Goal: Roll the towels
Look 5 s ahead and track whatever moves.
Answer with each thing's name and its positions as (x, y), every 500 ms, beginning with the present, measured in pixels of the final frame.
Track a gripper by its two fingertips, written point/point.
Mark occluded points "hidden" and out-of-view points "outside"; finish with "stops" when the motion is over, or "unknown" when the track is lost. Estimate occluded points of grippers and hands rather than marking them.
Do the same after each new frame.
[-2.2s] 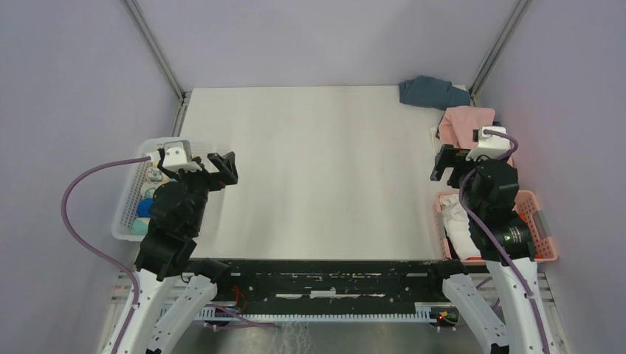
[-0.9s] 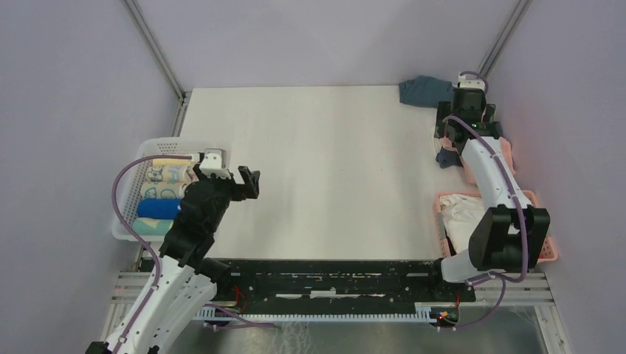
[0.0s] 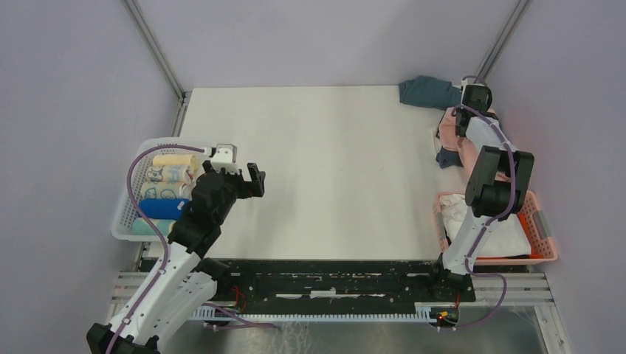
pink towel: (471, 145) (443, 127) (369, 144) (312, 169) (312, 169) (310, 166) (308, 165) (303, 163) (330, 169) stops
robot's left gripper: (235, 170)/(263, 171) (232, 168)/(260, 170) (234, 168)/(262, 170) (248, 177)/(274, 177) (246, 182)/(272, 179) (240, 189)/(265, 184) (247, 193)/(270, 189) (260, 177)/(260, 177) (250, 147)/(251, 147) (249, 149)/(265, 145) (243, 177)/(261, 175)
robot's right gripper: (469, 133)/(469, 133) (465, 71)/(465, 71) (370, 84)/(376, 83) (361, 147)/(377, 142) (333, 196)/(350, 186) (317, 210)/(328, 197) (323, 201)/(325, 198) (346, 173)/(346, 173) (393, 134)/(399, 132) (389, 160)/(406, 156) (382, 177)/(402, 173)

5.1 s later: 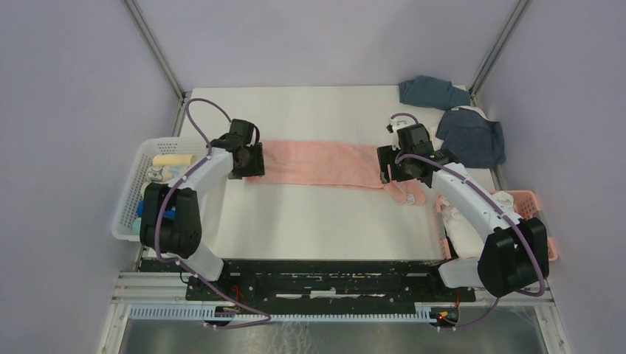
pink towel: (331, 165) (329, 165) (328, 164) (328, 164) (327, 164) (324, 164) (320, 164) (319, 163) (318, 163) (310, 153) (305, 150)
robot's left gripper: (242, 176)/(261, 175) (248, 170)/(263, 173) (248, 168)/(259, 172) (247, 169)/(255, 173) (247, 159)/(247, 159) (234, 145)/(234, 145) (240, 144)/(240, 144) (242, 144)/(242, 144) (242, 144)/(242, 144) (232, 118)/(232, 118) (208, 83)/(208, 83)
robot's right gripper: (382, 177)/(402, 173) (380, 174)/(401, 170) (382, 174)/(403, 169) (383, 173)/(404, 168) (382, 174)/(403, 169) (394, 186)/(405, 184) (400, 206)/(406, 207) (396, 200)/(405, 204) (399, 196)/(402, 197) (419, 171)/(419, 171) (461, 131)/(461, 131)

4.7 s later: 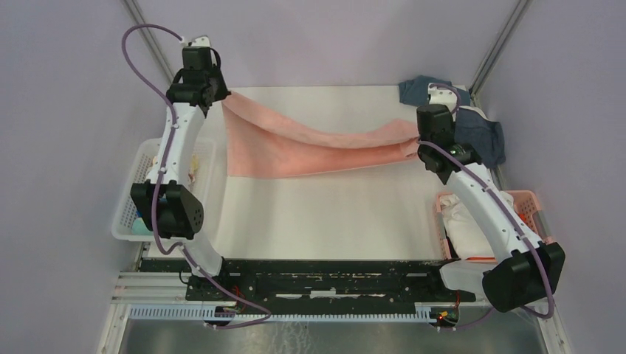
pink towel: (303, 143) (306, 158) (313, 176) (319, 183) (321, 184) (322, 176) (324, 154) (322, 164) (326, 171) (335, 152) (329, 152)
robot's left gripper: (221, 91)/(221, 91) (203, 91)/(203, 91) (225, 148)/(225, 148) (226, 148)/(226, 148) (227, 148)/(227, 148) (222, 138)/(222, 138) (190, 93)/(190, 93) (180, 93)/(180, 93) (225, 103)/(225, 103) (236, 95)/(236, 95) (187, 48)/(187, 48)
robot's right gripper: (442, 137)/(442, 137) (441, 146)/(441, 146) (404, 192)/(404, 192) (395, 191)/(400, 190) (395, 194)/(401, 193) (414, 186)/(414, 186) (462, 152)/(462, 152) (470, 168)/(470, 168) (449, 150)/(449, 150) (450, 125)/(450, 125) (461, 113)/(461, 113)

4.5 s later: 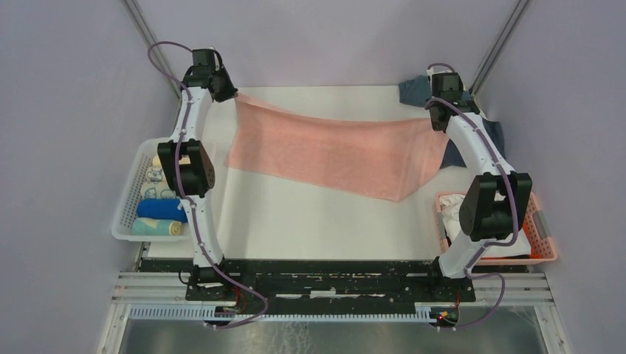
pink towel: (335, 151) (329, 153) (322, 155) (336, 164) (347, 156) (342, 132) (345, 123) (330, 133) (330, 141) (331, 143) (341, 137)
robot's left gripper: (235, 93)/(235, 93) (180, 47)/(180, 47) (183, 61)/(183, 61) (246, 104)/(246, 104) (250, 101)/(250, 101) (226, 64)/(226, 64) (216, 63)/(216, 63) (207, 60)/(207, 60) (205, 79)/(205, 79) (214, 78)/(214, 78) (220, 78)/(220, 78)
robot's right gripper: (449, 124)/(449, 124) (459, 116)/(459, 116) (446, 140)/(446, 140) (449, 142)/(449, 142) (452, 132)/(452, 132) (458, 115)/(458, 115) (466, 117)/(466, 117) (467, 125)/(467, 125) (457, 141)/(457, 141) (451, 142)/(451, 142) (458, 128)/(458, 128)

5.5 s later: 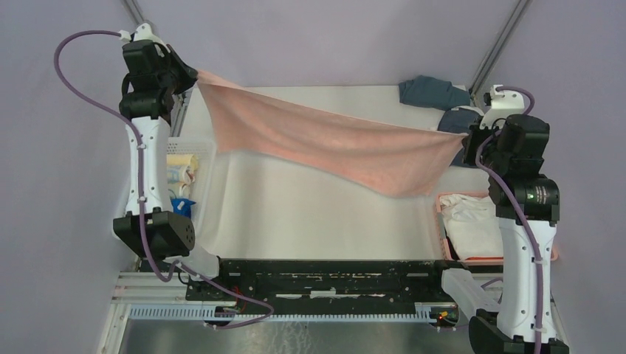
pink towel: (329, 141) (330, 156) (334, 162) (332, 158) (332, 157) (333, 158) (333, 161) (333, 158) (332, 163) (332, 163) (332, 153)
robot's left gripper: (194, 71)/(194, 71) (210, 86)/(210, 86) (240, 102)/(240, 102) (232, 93)/(232, 93) (233, 100)/(233, 100) (235, 105)/(235, 105) (235, 107)/(235, 107) (232, 103)/(232, 103) (228, 110)/(228, 110) (226, 110)/(226, 110) (229, 94)/(229, 94)
robot's right gripper: (466, 138)/(466, 138) (457, 138)/(457, 138) (448, 139)/(448, 139) (441, 132)/(441, 132) (439, 134)/(439, 134) (442, 130)/(442, 130) (438, 141)/(438, 141) (444, 131)/(444, 131) (441, 144)/(441, 144) (442, 146)/(442, 146) (441, 127)/(441, 127)

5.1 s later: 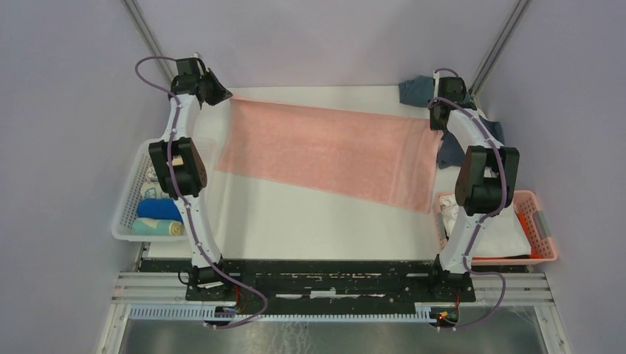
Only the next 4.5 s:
pink towel: (332, 152) (334, 142) (334, 152) (333, 159) (331, 159) (330, 160) (330, 160) (330, 160) (328, 161) (324, 163)
robot's left gripper: (229, 94)/(229, 94) (231, 87)/(231, 87) (228, 108)/(228, 108) (222, 125)/(222, 125) (222, 135)/(222, 135) (224, 141)/(224, 141) (219, 140)/(227, 135) (242, 140)/(254, 135) (250, 153)/(262, 149) (239, 152)/(253, 147)
robot's right gripper: (441, 126)/(441, 126) (444, 116)/(444, 116) (445, 137)/(445, 137) (443, 157)/(443, 157) (439, 178)/(439, 178) (439, 183)/(439, 183) (434, 182)/(445, 184) (431, 173)/(447, 177) (418, 171)/(434, 176) (411, 167)/(421, 172)

